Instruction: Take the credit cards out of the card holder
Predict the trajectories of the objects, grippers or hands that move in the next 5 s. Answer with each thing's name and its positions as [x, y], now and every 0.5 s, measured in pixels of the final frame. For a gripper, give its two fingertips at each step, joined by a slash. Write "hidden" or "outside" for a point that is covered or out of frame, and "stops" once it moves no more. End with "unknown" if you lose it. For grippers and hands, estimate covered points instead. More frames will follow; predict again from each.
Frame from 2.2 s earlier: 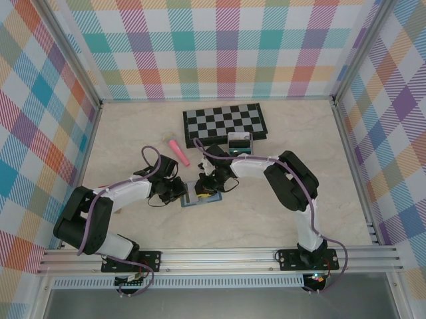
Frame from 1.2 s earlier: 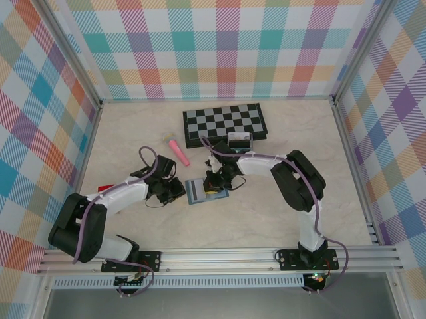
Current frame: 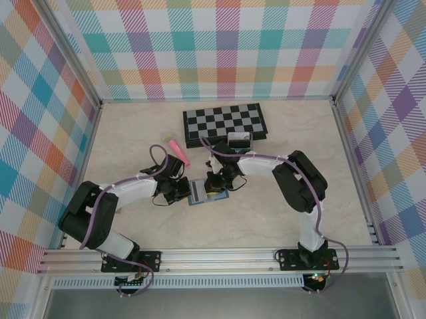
white card with magnetic stripe: [202, 190] [204, 190] [205, 190] [206, 190] [208, 189] [213, 187] [218, 184] [213, 177] [209, 170] [207, 167] [205, 165]
left gripper: [188, 195]/[190, 193] [189, 193]/[192, 191] [189, 194]/[192, 191] [190, 194]/[192, 192] [190, 195]/[193, 192] [192, 195]/[194, 192] [193, 194]/[195, 192] [184, 189]/[199, 178] [187, 183]/[204, 169] [193, 177]/[204, 165] [197, 170]/[202, 163]
right gripper: [207, 194]/[206, 190] [208, 194]/[207, 190] [210, 194]/[208, 190] [211, 194]/[210, 190] [213, 192]/[212, 189] [217, 189]/[215, 185] [220, 185]/[219, 182] [217, 179]/[217, 176] [215, 172]/[215, 169] [213, 168]/[213, 166] [211, 166]/[211, 163]

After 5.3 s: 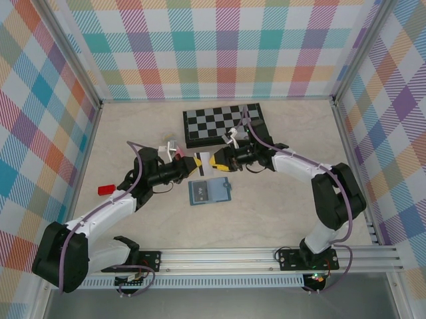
white card with magnetic stripe: [204, 164] [204, 162] [230, 145] [242, 124] [248, 124] [244, 129] [242, 132] [241, 134] stops
left gripper: [199, 165]/[201, 162] [194, 169]/[200, 162] [171, 191]/[190, 172] [162, 191]/[184, 173] [162, 187]/[185, 168] [165, 187]/[188, 167] [168, 186]/[191, 166] [169, 185]/[192, 165] [169, 185]/[192, 166] [168, 186]/[191, 167] [166, 191]/[189, 171]
right gripper: [210, 164]/[210, 161] [206, 163]/[206, 161] [230, 148]/[230, 145] [244, 126]/[244, 124] [252, 125]/[252, 122] [247, 127]/[249, 124] [246, 129]/[247, 127] [245, 130]/[248, 129] [245, 127]/[252, 132] [242, 130]/[250, 138] [225, 159]/[228, 160]

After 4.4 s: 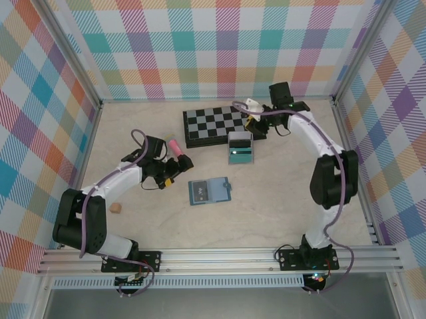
left gripper: [168, 185]/[192, 166] [167, 190]/[189, 170] [165, 194]/[187, 174] [165, 196]/[185, 176] [174, 193]/[187, 179] [181, 190]/[191, 180] [186, 190]/[196, 181] [188, 189]/[198, 181] stops
right gripper: [246, 124]/[254, 134] [229, 153]/[233, 156] [212, 183]/[211, 178] [202, 199]/[199, 190] [204, 198]/[200, 189] [205, 197]/[202, 188] [206, 196]/[203, 187] stops

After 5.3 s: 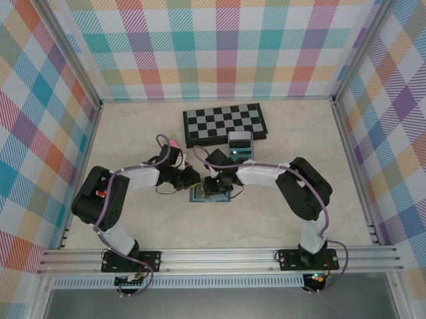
blue card holder: [210, 191] [208, 192] [201, 194] stops
dark grey credit card: [200, 190] [198, 191] [192, 193] stops
left gripper: [191, 187]/[200, 183] [189, 188]/[199, 183] [184, 190]/[200, 183] [185, 191]/[202, 183] [184, 192]/[201, 183] [174, 193]/[190, 183] [178, 195]/[193, 187] [184, 195]/[197, 189] [188, 195]/[200, 189] [189, 196]/[201, 190] [193, 195]/[201, 191]
right gripper: [207, 195]/[205, 185] [213, 192]/[210, 183] [226, 183]/[223, 172] [225, 184]/[222, 174] [221, 187]/[218, 177] [208, 192]/[205, 183] [209, 198]/[206, 188] stops

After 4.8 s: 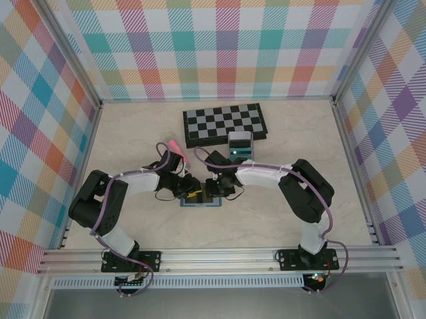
black credit card: [207, 193] [207, 193] [201, 188] [194, 181] [197, 170] [201, 164] [203, 161] [219, 141] [234, 131] [234, 139] [238, 141]
left gripper: [190, 196]/[202, 191] [197, 194]/[201, 191] [193, 187]/[196, 185] [188, 179]/[190, 177] [191, 168]/[191, 165] [194, 162]/[195, 160] [186, 170]/[191, 161] [160, 184]/[184, 169] [160, 186]/[183, 175] [163, 192]/[185, 182] [164, 196]/[186, 186]
right gripper: [210, 197]/[207, 187] [210, 197]/[207, 187] [214, 190]/[207, 181] [218, 182]/[207, 173] [216, 175]/[205, 166] [210, 169]/[205, 162] [208, 162]/[207, 159] [222, 144]/[222, 141] [237, 133]/[237, 131] [235, 140]/[236, 137] [239, 141]/[239, 138]

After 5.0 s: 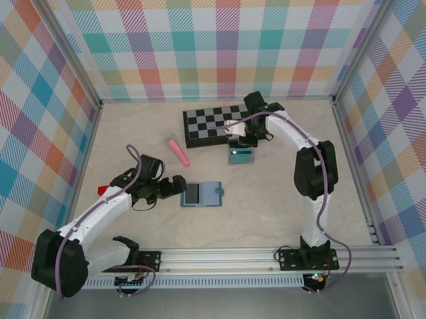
left gripper: [164, 197]/[186, 187] [163, 197]/[186, 187] [162, 197]/[186, 187] [162, 197]/[186, 186] [161, 199]/[186, 186] [165, 198]/[187, 186] [169, 198]/[189, 186] [174, 197]/[189, 188] [178, 197]/[189, 190] stops
right gripper: [239, 141]/[240, 138] [242, 141]/[244, 139] [240, 140]/[245, 143] [237, 136]/[247, 144] [231, 159]/[231, 174] [221, 173]/[219, 181] [210, 188]/[204, 185] [205, 194]/[199, 188] [203, 195]/[198, 191] stops

